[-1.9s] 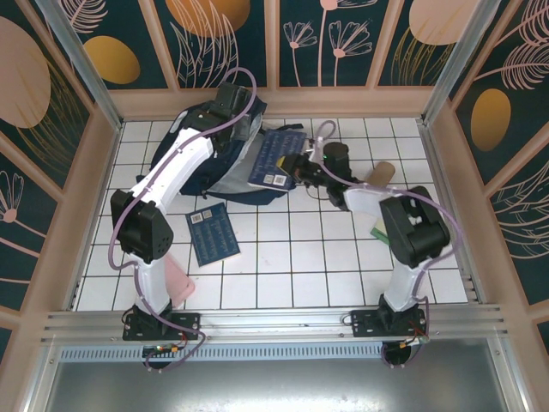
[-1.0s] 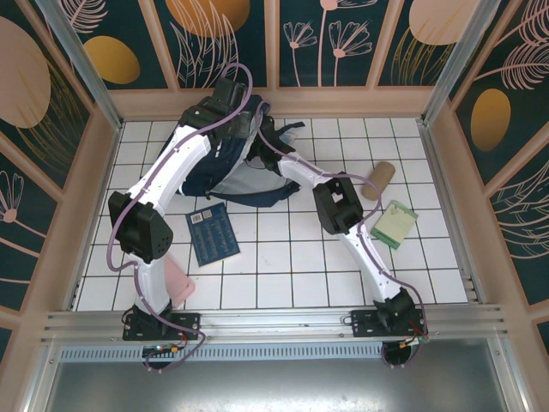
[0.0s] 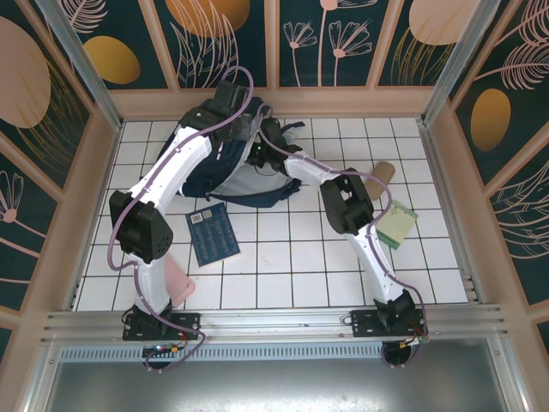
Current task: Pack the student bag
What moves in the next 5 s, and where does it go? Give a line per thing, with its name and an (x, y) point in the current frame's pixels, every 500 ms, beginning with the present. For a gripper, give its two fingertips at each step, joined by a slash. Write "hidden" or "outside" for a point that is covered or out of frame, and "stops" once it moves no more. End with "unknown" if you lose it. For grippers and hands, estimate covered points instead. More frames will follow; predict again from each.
teal blue notebook: (213, 234) (213, 234) (213, 234) (213, 234) (216, 231) (221, 227) (221, 227) (221, 228) (216, 222) (221, 193) (240, 174)
left gripper: (250, 128)/(248, 131) (246, 128)/(244, 138) (224, 179)/(221, 191) (204, 231)/(199, 242) (211, 231)/(205, 241) (217, 227)/(212, 237) (218, 228)/(213, 237) (220, 232)/(215, 239) (217, 227)/(215, 231) (224, 198)/(223, 201) (241, 180)/(240, 183)
right gripper: (241, 152)/(244, 161) (259, 161)/(261, 171) (253, 186)/(254, 197) (239, 212)/(240, 223) (228, 218)/(231, 229) (232, 218)/(235, 229) (231, 220)/(235, 232) (229, 222)/(233, 234) (226, 219)/(230, 230) (240, 188)/(245, 201) (252, 171)/(262, 185)

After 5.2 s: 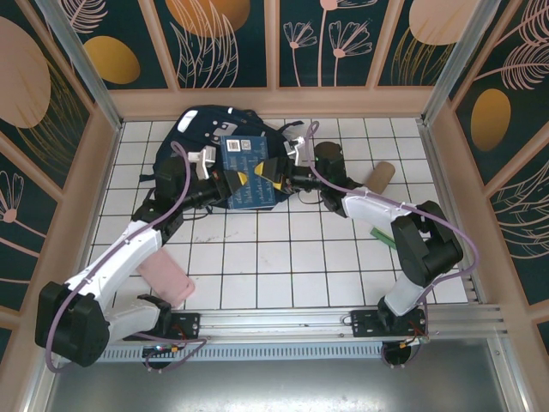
teal blue notebook: (248, 172) (278, 170) (307, 168) (326, 175) (324, 176) (301, 173) (263, 155) hidden hidden hidden hidden
left gripper: (247, 178)/(246, 181) (250, 163)/(248, 172) (253, 148)/(250, 162) (273, 167)/(268, 178) (274, 163)/(271, 169) (255, 133)/(254, 138) (250, 124)/(249, 128) stops
right gripper: (255, 169)/(267, 183) (284, 169)/(291, 178) (313, 168)/(315, 173) (330, 176)/(332, 181) (328, 177)/(330, 181) (307, 172)/(309, 177) (267, 158)/(269, 162) (254, 152)/(256, 156) (252, 151)/(254, 155) (250, 149)/(253, 157) (258, 151)/(261, 162)

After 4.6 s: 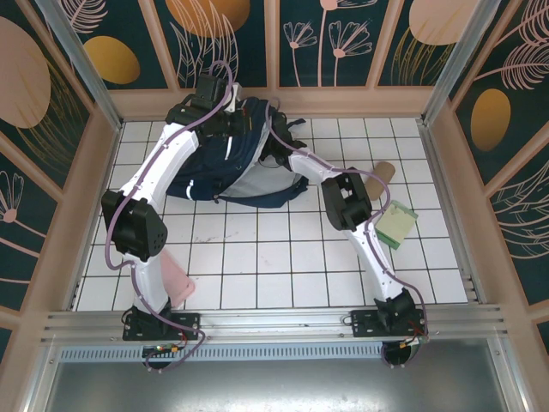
pink pencil case: (163, 274) (163, 274) (163, 274) (163, 274) (163, 274) (170, 263) (203, 245) (211, 241) stops
left gripper: (250, 122)/(250, 126) (252, 124)/(251, 129) (245, 134)/(244, 142) (232, 148)/(229, 162) (192, 210)/(184, 224) (187, 224)/(175, 240) (211, 208)/(200, 229) (208, 201)/(199, 220) (201, 239)/(195, 251) stops
right gripper: (250, 148)/(253, 158) (260, 152)/(263, 163) (272, 159)/(275, 170) (285, 168)/(287, 179) (278, 168)/(281, 180) (278, 167)/(280, 180) (274, 169)/(277, 181) (238, 194)/(240, 205) (222, 221)/(226, 232) (214, 226)/(220, 237) (216, 224)/(226, 237)

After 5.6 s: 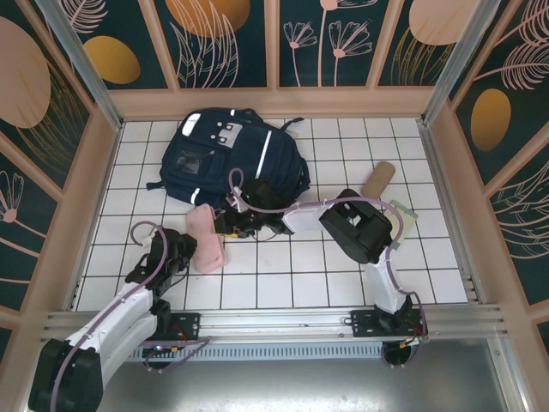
navy backpack: (232, 161) (232, 161) (232, 161) (232, 161) (232, 161) (232, 161) (232, 161) (231, 161) (229, 161) (224, 164) (217, 174)
pink pencil case: (205, 239) (201, 239) (202, 237) (206, 235) (208, 233) (218, 231) (273, 211) (306, 203) (323, 204) (322, 201) (294, 191)
left gripper: (196, 241)/(192, 254) (202, 247)/(195, 258) (203, 245)/(196, 257) (206, 244)/(199, 254) (207, 239)/(201, 250) (202, 227)/(196, 239) (230, 185)/(226, 198) (251, 171)/(247, 182) (267, 175)/(263, 182) (268, 174)/(264, 178) (246, 164)/(243, 169)
right gripper: (213, 223)/(225, 237) (196, 227)/(208, 238) (196, 226)/(206, 238) (195, 229)/(206, 239) (203, 228)/(211, 237) (216, 227)/(220, 233) (272, 210)/(276, 215) (305, 204)/(308, 208) (322, 205)/(326, 210) (322, 202)/(326, 206) (295, 192)/(299, 196)

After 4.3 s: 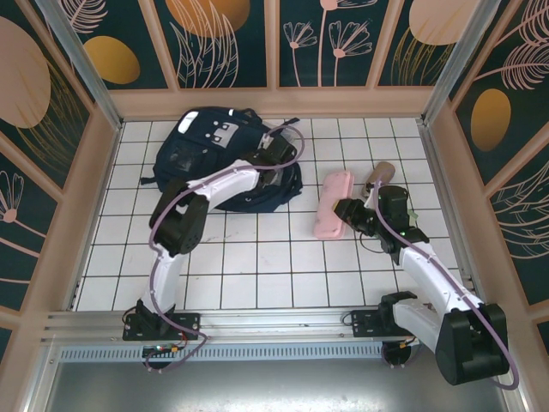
navy backpack: (227, 161) (220, 170) (214, 178) (214, 177) (214, 176) (214, 176) (213, 176) (212, 176) (214, 178) (218, 182) (218, 182)
teal blue notebook: hidden hidden hidden hidden hidden hidden hidden hidden (224, 172) (228, 180) (231, 184)
pink pencil case: (334, 205) (306, 195) (286, 187) (299, 186) (312, 185) (313, 191) (312, 192) (301, 189) (276, 185) (259, 192) (258, 192)
left gripper: (276, 178)/(273, 182) (255, 168)/(252, 172) (240, 162)/(237, 168) (250, 176)/(246, 186) (260, 189)/(255, 203) (264, 199)/(256, 210) (261, 204)/(256, 211) (253, 195)/(250, 199) (241, 170)/(239, 173) stops
right gripper: (333, 206)/(336, 210) (306, 196)/(310, 200) (287, 188)/(291, 192) (300, 188)/(303, 192) (312, 187)/(315, 191) (313, 192)/(315, 196) (312, 193)/(315, 197) (302, 190)/(304, 194) (277, 185)/(280, 189) (259, 191)/(263, 196) (256, 191)/(259, 196)

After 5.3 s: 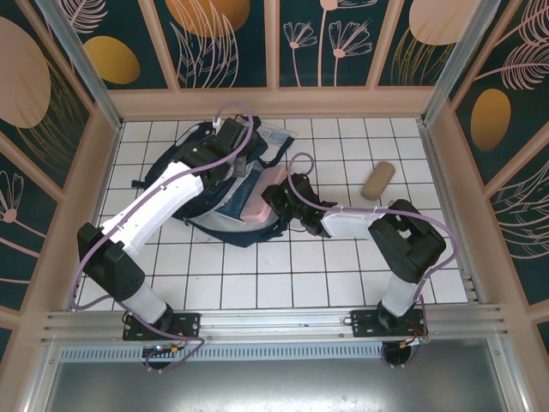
pink pencil case: (264, 193) (271, 194) (263, 193) (256, 192) (251, 192) (253, 195) (244, 193) (237, 191) (235, 193) stops
left gripper: (243, 170)/(240, 173) (244, 171)/(241, 174) (245, 171)/(242, 175) (246, 172)/(243, 175) (247, 173)/(244, 176) (247, 173)/(244, 176) (247, 173)/(244, 176) (245, 172)/(242, 175) (239, 175)/(236, 178) (232, 179)/(229, 183) (232, 180)/(230, 184)
right gripper: (262, 194)/(265, 199) (268, 195)/(271, 200) (261, 193)/(264, 198) (254, 192)/(257, 197) (248, 191)/(252, 196) (247, 192)/(252, 198) (245, 192)/(249, 198) (246, 185)/(250, 193) (265, 169)/(269, 177) (288, 146)/(290, 155) (279, 134)/(283, 143)

